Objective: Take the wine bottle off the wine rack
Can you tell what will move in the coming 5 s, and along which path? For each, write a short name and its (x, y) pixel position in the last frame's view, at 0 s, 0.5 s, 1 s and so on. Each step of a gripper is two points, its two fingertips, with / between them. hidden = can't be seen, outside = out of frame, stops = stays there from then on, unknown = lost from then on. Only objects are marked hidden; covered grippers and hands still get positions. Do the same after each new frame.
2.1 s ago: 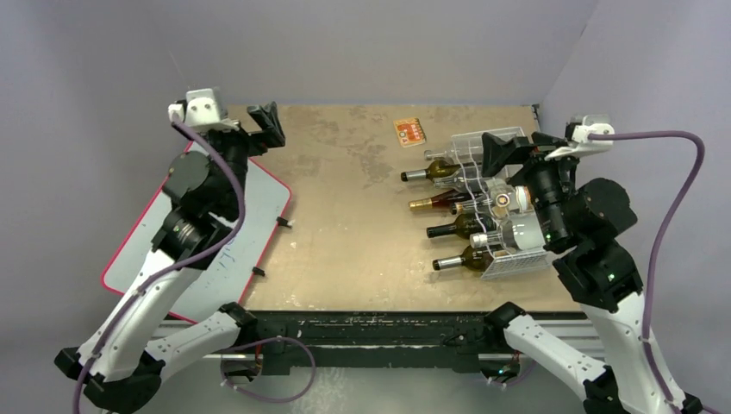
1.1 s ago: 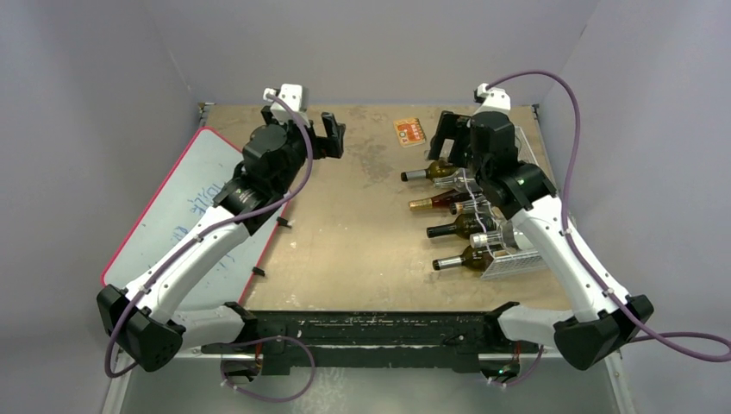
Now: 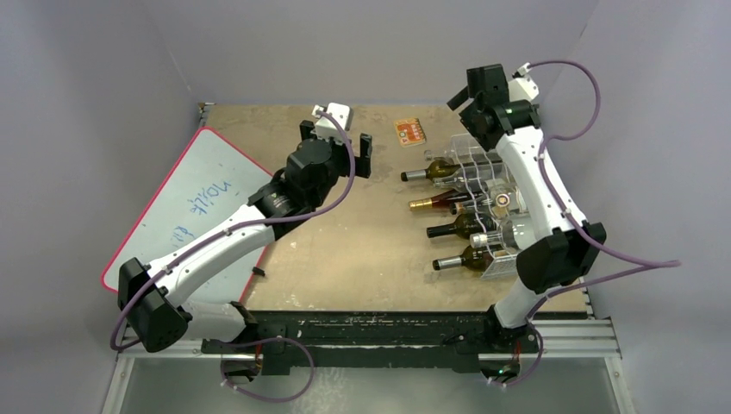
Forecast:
slim clear glass bottle: (468, 150) (468, 150) (468, 149) (468, 148) (468, 148) (468, 148) (469, 145) (472, 133) (466, 115) (442, 108) (421, 123)
robot's left gripper: (332, 136)/(368, 145) (328, 135)/(364, 143) (326, 134)/(362, 141) (324, 133)/(360, 141) (324, 133)/(359, 141) (324, 134)/(360, 142) (324, 135)/(359, 142) (324, 136)/(359, 143) (329, 137)/(364, 146) (338, 151)/(372, 168) (342, 143)/(376, 160)
robot's right gripper: (459, 107)/(483, 135) (460, 113)/(477, 143) (461, 124)/(477, 152) (462, 127)/(476, 154) (461, 135)/(472, 158) (459, 141)/(469, 165) (460, 141)/(467, 160) (465, 125)/(473, 145) (449, 128)/(463, 143) (424, 115)/(437, 128) (405, 130)/(417, 142)

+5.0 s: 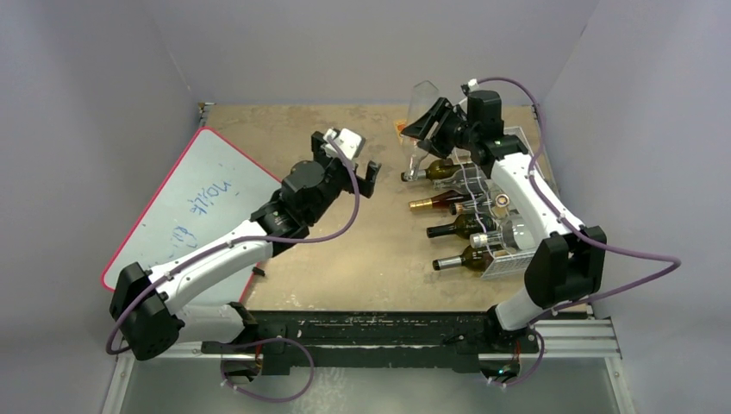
slim clear glass bottle: (419, 123) (401, 135) (381, 142) (362, 155) (346, 174) (335, 193) hidden (328, 166) (320, 151) (315, 146) (315, 146)
robot's left gripper: (345, 144)/(378, 163) (362, 173)/(384, 204) (363, 176)/(380, 200) (364, 177)/(377, 198) (370, 188)/(373, 196) (356, 183)/(361, 190) (344, 161)/(352, 166) (323, 114)/(332, 116) (306, 97)/(314, 97) (305, 100)/(313, 100) (292, 101)/(317, 101)
robot's right gripper: (404, 132)/(416, 143) (387, 141)/(398, 154) (369, 146)/(379, 159) (348, 163)/(358, 178) (341, 176)/(352, 193) (342, 180)/(361, 201) (379, 148)/(409, 157) (437, 132)/(476, 131) (440, 147)/(480, 144) (445, 146)/(486, 142) (446, 146)/(487, 142)

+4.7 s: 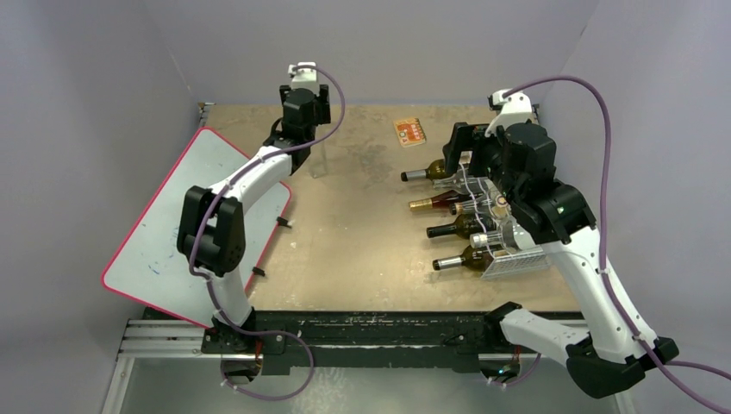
robot's left gripper: (299, 102)/(319, 102) (287, 93)/(314, 92) (267, 104)/(305, 104) (278, 109)/(314, 117) (283, 110)/(318, 119) (283, 110)/(319, 119) (278, 110)/(314, 118) (278, 111)/(315, 119) (283, 114)/(321, 124) (289, 121)/(327, 132) (283, 124)/(322, 133)
robot's right gripper: (446, 146)/(487, 142) (447, 146)/(488, 142) (445, 153)/(485, 149) (430, 165)/(467, 166) (418, 171)/(452, 156) (423, 187)/(447, 159) (440, 199)/(453, 171) (443, 198)/(451, 174) (446, 192)/(451, 174) (448, 182)/(451, 172) (449, 168)/(455, 160)

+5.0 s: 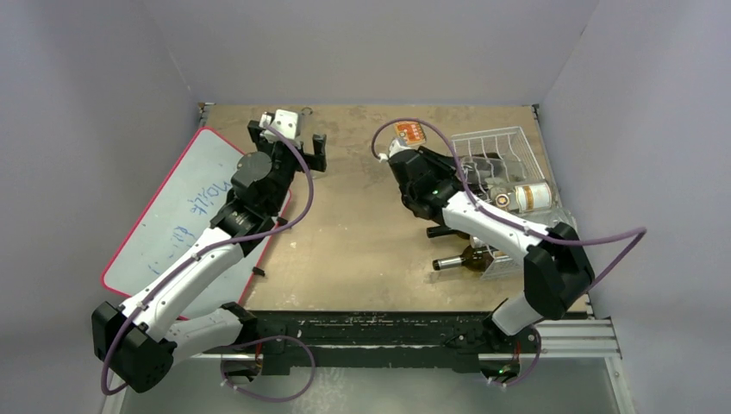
clear wine bottle: (479, 172) (471, 163) hidden (424, 120) (390, 116) (346, 119) (341, 129) (339, 139) (337, 143) stops
robot's left gripper: (282, 125)/(321, 134) (277, 127)/(316, 133) (277, 130)/(316, 136) (275, 131)/(314, 137) (261, 132)/(301, 135) (229, 126)/(272, 123) stops
robot's right gripper: (449, 166)/(455, 158) (448, 155)/(457, 148) (444, 134)/(455, 129) (434, 110)/(447, 106) (386, 95)/(397, 90) (342, 99)/(352, 95) (336, 110)/(346, 107) (332, 116)/(341, 113) (329, 118)/(339, 115) (327, 123)/(337, 120) (322, 121)/(339, 115)

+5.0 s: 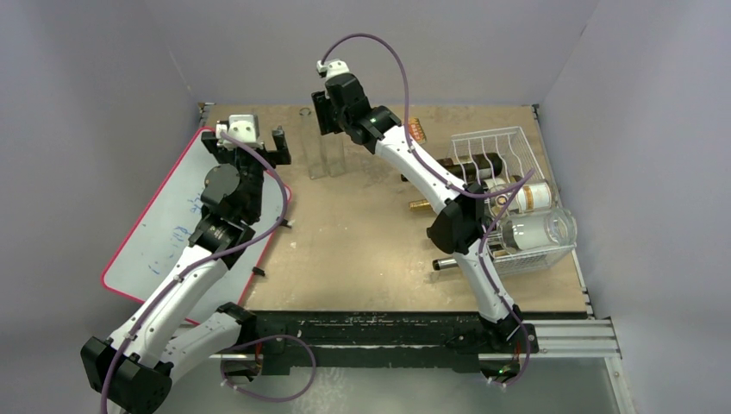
robot's left gripper: (233, 126)/(276, 126) (234, 126)/(276, 126) (238, 126)/(280, 126) (244, 127)/(287, 128) stops
robot's right gripper: (321, 121)/(339, 115) (314, 117)/(342, 108) (354, 129)/(384, 115) (415, 191)/(446, 167) (450, 224)/(472, 195) (462, 220)/(478, 192) (462, 218)/(473, 193) (466, 216)/(474, 197) (469, 211)/(475, 195) (470, 207)/(473, 196) (467, 191)/(473, 181)

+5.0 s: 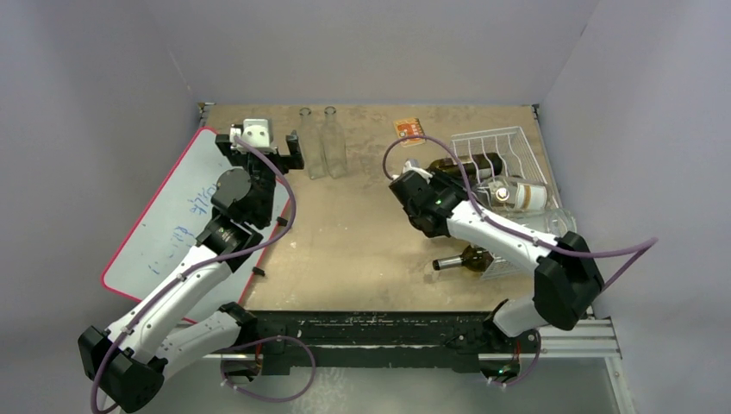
wide clear bottle with white and gold label: (508, 194) (505, 192) (496, 183) (489, 176) hidden hidden (421, 149) (381, 151) (374, 144) (370, 144) (360, 144)
robot's right gripper: (467, 191)/(473, 182) (469, 179)/(477, 172) (471, 167)/(481, 162) (471, 162)/(483, 159) (484, 136)/(499, 135) (471, 117)/(487, 115) (417, 108)/(430, 104) (376, 113)/(387, 111) (373, 106)/(384, 105) (365, 111)/(376, 109) (355, 110)/(366, 109)

